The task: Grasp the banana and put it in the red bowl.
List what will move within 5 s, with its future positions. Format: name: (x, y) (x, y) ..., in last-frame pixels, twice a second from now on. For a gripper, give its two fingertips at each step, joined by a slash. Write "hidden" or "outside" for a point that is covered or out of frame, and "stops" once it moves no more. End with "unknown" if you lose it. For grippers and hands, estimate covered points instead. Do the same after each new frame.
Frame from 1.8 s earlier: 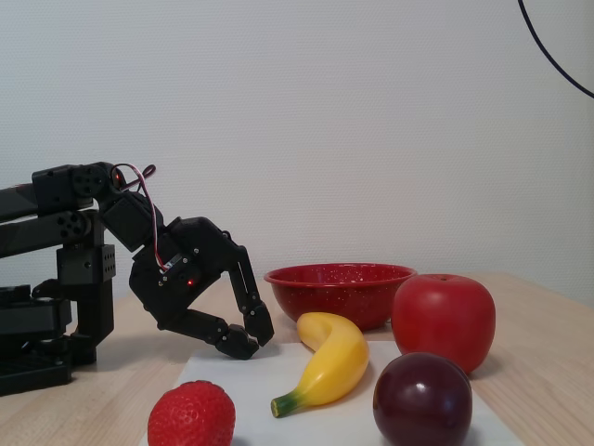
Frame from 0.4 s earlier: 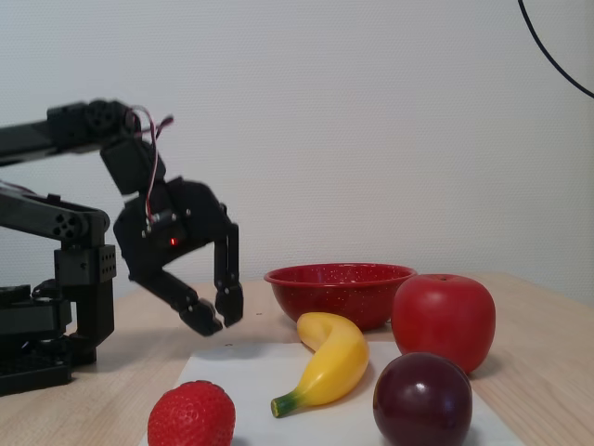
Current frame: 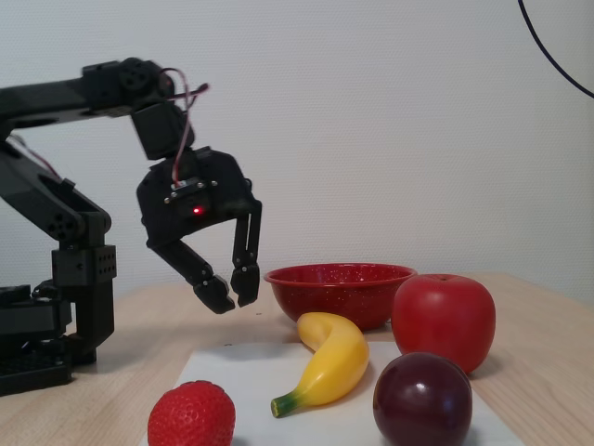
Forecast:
yellow banana: (334, 361) (334, 361) (334, 361) (334, 361) (334, 361) (334, 361) (335, 359) (336, 358) (315, 346) (277, 315) (268, 248)
black robot gripper: (227, 310)/(247, 304) (264, 302)/(285, 296) (274, 310)/(319, 302) (267, 334)/(351, 317) (281, 352)/(369, 332) (286, 368)/(374, 348) (296, 369)/(375, 351) (308, 366)/(374, 351) (294, 350)/(358, 344) (262, 317)/(329, 320) (253, 256)/(320, 253)

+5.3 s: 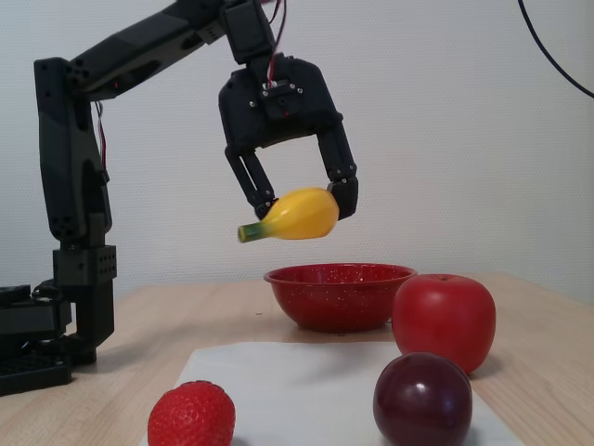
yellow banana: (299, 214) (308, 184) (329, 230) (344, 267) (336, 268) (330, 269) stops
black robot gripper: (277, 225)/(342, 218) (291, 205)/(332, 182) (304, 246)/(341, 221) (314, 273)/(346, 249) (313, 248)/(335, 235) (311, 235)/(324, 229) (302, 265)/(315, 256) (294, 295)/(307, 284) (284, 325)/(297, 312) (267, 354)/(280, 341) (253, 353)/(265, 343)

